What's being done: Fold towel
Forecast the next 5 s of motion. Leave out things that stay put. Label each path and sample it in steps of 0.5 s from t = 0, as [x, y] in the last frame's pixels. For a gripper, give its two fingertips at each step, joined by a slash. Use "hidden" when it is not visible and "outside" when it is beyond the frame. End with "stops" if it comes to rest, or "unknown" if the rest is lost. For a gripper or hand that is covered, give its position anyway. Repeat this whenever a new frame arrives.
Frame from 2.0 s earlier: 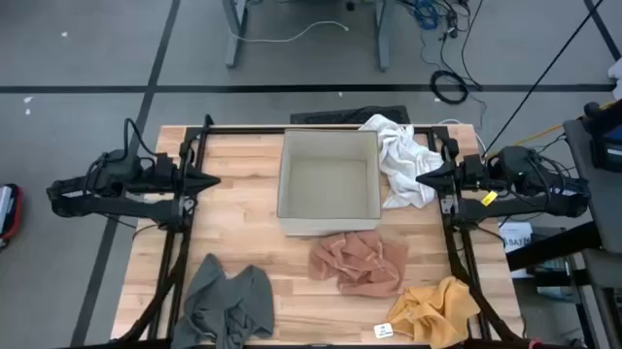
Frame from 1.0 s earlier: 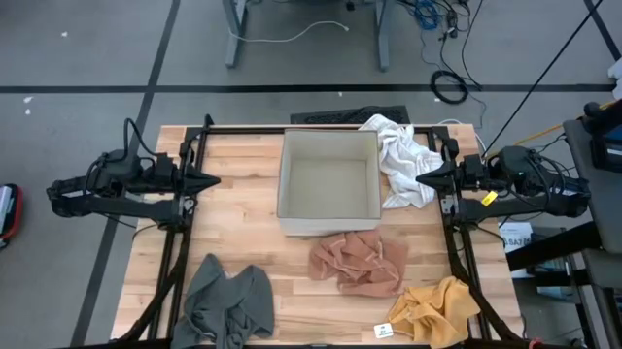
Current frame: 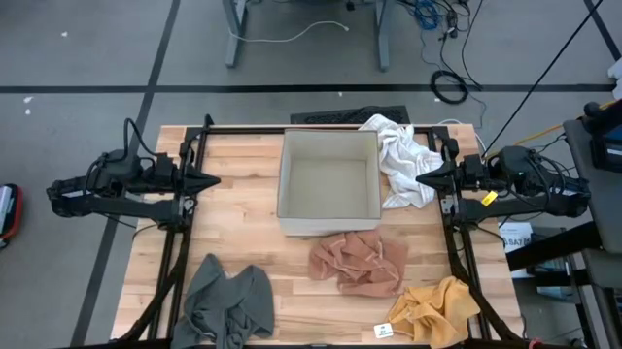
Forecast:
robot's left gripper: [225, 181]/[225, 181] [225, 181]/[225, 181] [225, 181]/[225, 181] [225, 181]/[225, 181] [225, 181]/[225, 181] [224, 178]/[224, 179] [225, 158]/[225, 158] [188, 134]/[190, 142] [228, 172]/[228, 181] [261, 231]/[259, 238] [256, 221]/[254, 231]

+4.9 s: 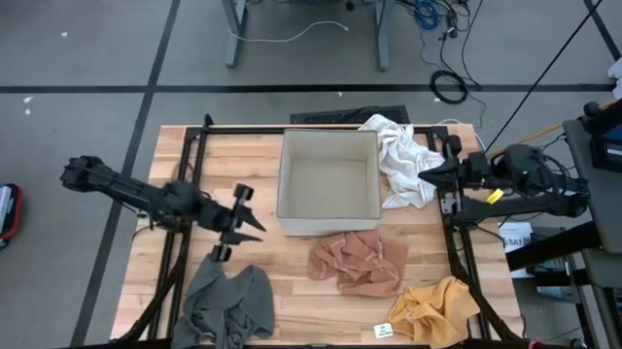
robot's left gripper: [264, 230]/[261, 240] [261, 203]/[259, 214] [252, 209]/[250, 217] [251, 236]/[250, 243] [284, 264]/[281, 271] [298, 273]/[296, 280] [302, 273]/[299, 280] [307, 272]/[304, 279] [308, 273]/[305, 280] [312, 273]/[309, 280] [325, 270]/[322, 278]
robot's right gripper: [415, 176]/[415, 176] [443, 159]/[443, 159] [425, 174]/[425, 174] [371, 209]/[367, 199] [373, 249]/[369, 240] [373, 247]/[372, 238] [391, 257]/[390, 247] [402, 255]/[402, 246] [389, 251]/[390, 243] [389, 257]/[389, 257] [394, 261]/[394, 261]

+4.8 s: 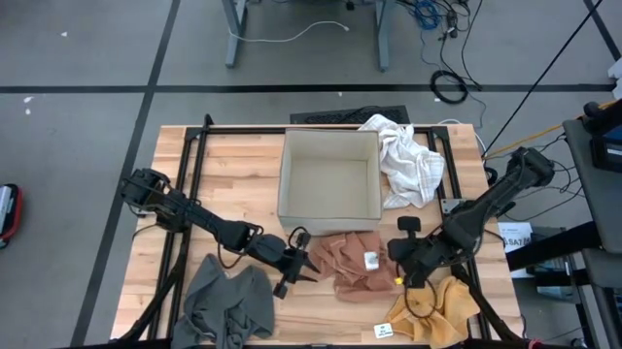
dusty pink towel: [358, 264] [357, 265] [356, 267] [355, 269] [355, 269] [356, 272] [357, 275] [358, 277] [357, 278] [354, 276] [351, 276]
robot's left gripper: [321, 274]/[318, 281] [331, 265]/[328, 273] [344, 284]/[340, 292] [347, 296]/[342, 302] [345, 303]/[340, 310] [353, 311]/[348, 316] [361, 295]/[356, 301] [359, 288]/[353, 294] [342, 291]/[337, 297] [333, 296]/[329, 301] [342, 290]/[337, 296]
robot's right gripper: [392, 257]/[392, 257] [395, 280]/[395, 280] [384, 315]/[384, 315] [371, 330]/[371, 330] [361, 328]/[361, 328] [364, 342]/[364, 342] outside outside [377, 339]/[377, 339] [398, 313]/[398, 313] [402, 310]/[402, 310]

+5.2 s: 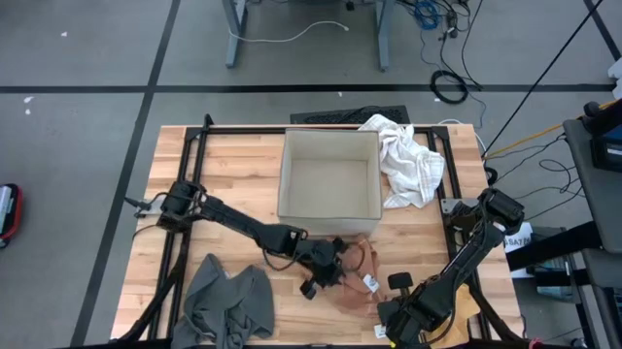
dusty pink towel: [351, 276] [349, 275] [346, 275] [344, 272] [342, 269] [341, 269] [342, 269] [341, 269] [340, 269] [338, 268] [335, 267]
robot's left gripper: [346, 276]/[341, 283] [340, 273]/[336, 279] [333, 272]/[328, 277] [320, 267]/[319, 267] [316, 262]/[316, 262] [315, 246]/[315, 246] [304, 285]/[303, 287] [324, 255]/[323, 260] stops
robot's right gripper: [399, 315]/[399, 315] [393, 315]/[393, 315] [389, 316]/[389, 316] [395, 308]/[395, 308] [401, 293]/[401, 293] [404, 277]/[404, 277] [407, 269]/[407, 269] [398, 281]/[398, 281] [386, 291]/[385, 278] [355, 270]/[357, 257] [347, 264]/[351, 253]

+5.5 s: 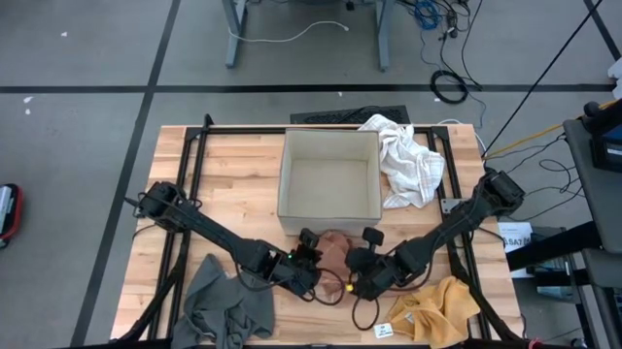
dusty pink towel: [332, 266] [332, 275] [333, 277] [335, 278] [335, 279] [336, 279] [336, 279] [336, 279] [337, 280] [339, 281] [342, 284]
robot's left gripper: [323, 252]/[321, 257] [330, 269]/[327, 274] [334, 287]/[329, 292] [336, 291]/[331, 296] [332, 295]/[327, 299] [331, 292]/[326, 297] [330, 291]/[326, 295] [324, 291]/[320, 295] [323, 286]/[319, 290] [316, 272]/[312, 277] [309, 276]/[306, 280]
robot's right gripper: [347, 260]/[347, 260] [347, 302]/[347, 302] [346, 309]/[346, 309] [336, 309]/[336, 309] [331, 301]/[331, 301] [337, 310]/[337, 310] [335, 310]/[335, 310] [334, 309]/[334, 309] [344, 302]/[344, 302] [359, 308]/[359, 308] [363, 303]/[360, 295]

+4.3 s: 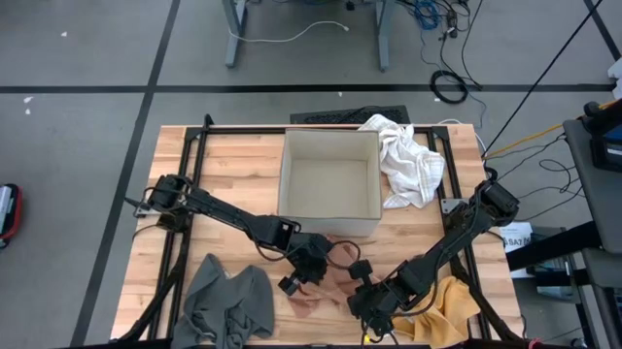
dusty pink towel: [337, 280] [341, 283] [344, 285] [347, 287] [349, 288] [349, 288] [349, 288] stops
robot's left gripper: [321, 278]/[318, 283] [311, 273]/[307, 278] [310, 273]/[307, 278] [313, 271]/[310, 275] [316, 270]/[312, 275] [317, 267]/[314, 271] [320, 265]/[317, 269] [323, 255]/[320, 260] [326, 255]/[317, 268] [327, 256]/[317, 270] [324, 263]/[316, 273]
robot's right gripper: [355, 304]/[355, 304] [366, 301]/[366, 300] [368, 289]/[366, 276] [339, 285]/[339, 272] [331, 277]/[333, 265] [330, 274]/[331, 266] [329, 275]/[329, 272] [335, 277]/[335, 277] [333, 290]/[333, 290] stops

